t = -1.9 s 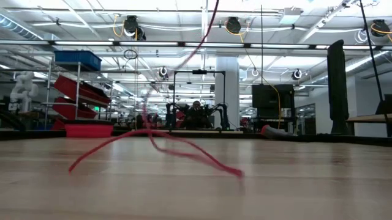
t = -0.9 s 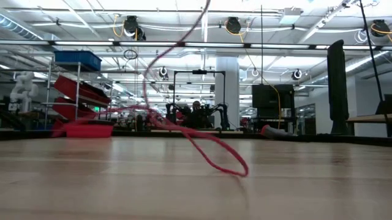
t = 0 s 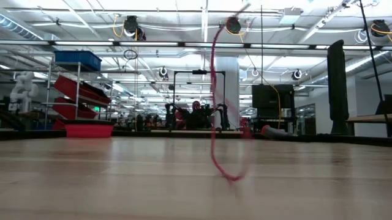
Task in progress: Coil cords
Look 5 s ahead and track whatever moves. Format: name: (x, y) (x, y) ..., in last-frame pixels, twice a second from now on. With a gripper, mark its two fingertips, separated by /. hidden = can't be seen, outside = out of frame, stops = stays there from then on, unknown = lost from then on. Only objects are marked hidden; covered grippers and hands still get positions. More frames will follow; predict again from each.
red cord: (214, 113) hidden hidden (318, 61) hidden (245, 59) (116, 21) (132, 24) (143, 35) hidden (211, 103)

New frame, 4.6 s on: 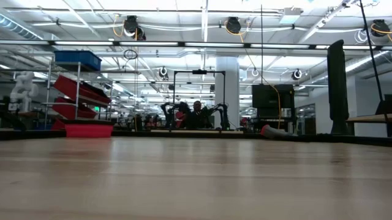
red cord: hidden (188, 110) (142, 122) (171, 82) (137, 56) (160, 105) (123, 107) (125, 107) (138, 107) (139, 107) (134, 107)

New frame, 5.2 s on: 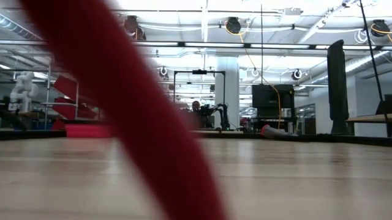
red cord: (134, 107) (110, 107) (130, 104) (98, 73) hidden (164, 70) (156, 119) (182, 107) (183, 107) stops
black spool: hidden hidden hidden hidden hidden hidden (253, 7) (262, 21) (258, 18) (255, 14) (252, 12)
robot's left gripper: outside outside outside outside outside outside (201, 53)/(201, 53) (213, 66)/(213, 66) (226, 80)/(226, 80) (203, 94)/(203, 94) (201, 94)/(201, 94)
robot's right gripper: outside outside outside outside outside outside outside (265, 14)/(265, 14) (260, 12)/(260, 12) (256, 10)/(256, 10) (255, 7)/(255, 7)

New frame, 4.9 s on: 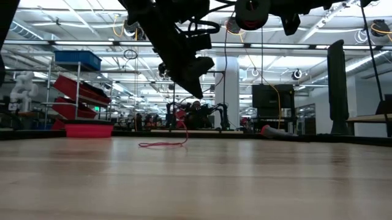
red cord: (186, 107) (186, 106) (185, 103) (185, 101) (185, 101) (185, 101) (185, 101) (185, 101) (189, 103) (191, 103) (193, 103)
black spool: (252, 11) (250, 15) (250, 17) (251, 17) (251, 17) (251, 17) (251, 17) (251, 17) (247, 16) (239, 28) (231, 44)
robot's left gripper: (200, 95)/(200, 95) (209, 92)/(209, 92) (205, 91)/(211, 90) (208, 43)/(214, 38) (222, 50)/(230, 51) (223, 58)/(231, 59) (227, 69)/(235, 71) (230, 70)/(231, 70) (232, 72)/(232, 72) (240, 62)/(240, 62) (243, 60)/(243, 60)
robot's right gripper: (255, 7)/(255, 7) (253, 12)/(253, 12) (254, 13)/(254, 13) (254, 13)/(254, 13) (254, 13)/(254, 13) (254, 13)/(254, 13) (254, 13)/(254, 13) (254, 13)/(254, 13) (251, 11)/(251, 11) (238, 21)/(238, 21) (232, 41)/(232, 41)

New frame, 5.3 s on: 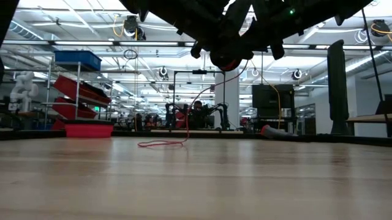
red cord: (194, 103) (192, 101) (185, 96) (179, 98) (175, 100) (172, 98) stops
black spool: (226, 53) (231, 62) (231, 65) (232, 62) (233, 54) (236, 50) stops
robot's left gripper: (251, 53)/(251, 53) (247, 51)/(247, 51) (235, 32)/(235, 32) (217, 48)/(217, 48) (214, 52)/(214, 52) (212, 58)/(212, 58) (211, 61)/(212, 61) (210, 63)/(211, 64) (207, 62)/(208, 64) (196, 42)/(198, 42) (178, 59)/(179, 62)
robot's right gripper: (232, 48)/(232, 48) (236, 56)/(236, 56) (236, 60)/(236, 60) (234, 55)/(234, 55) (236, 44)/(236, 44) (236, 42)/(236, 42) stops

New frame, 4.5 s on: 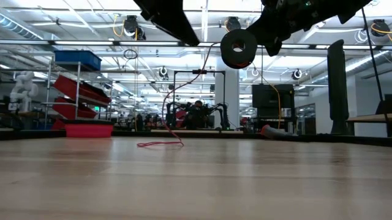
red cord: (171, 95) (171, 95) (171, 95) (171, 95) (172, 95) (173, 94) (176, 93) (186, 94) (196, 96) (199, 99) (202, 105)
black spool: (238, 49) (238, 48) (238, 48) (238, 48) (238, 47) (237, 45) (234, 37) (228, 23) (222, 17) (217, 25) (211, 30)
robot's left gripper: (196, 42)/(198, 42) (178, 59)/(179, 62) (175, 79)/(175, 83) (172, 92)/(172, 96) (173, 95)/(174, 99) (173, 97)/(173, 97) (180, 92)/(180, 92) (193, 78)/(193, 78) (208, 83)/(208, 83) (211, 79)/(211, 79) (215, 72)/(215, 72)
robot's right gripper: (236, 40)/(236, 40) (236, 40)/(236, 40) (236, 40)/(236, 40) (236, 40)/(236, 40) (236, 40)/(236, 40) (236, 40)/(236, 40) (233, 27)/(233, 27) (230, 11)/(230, 11) (225, 12)/(225, 12) (219, 20)/(219, 20) (211, 27)/(211, 27)

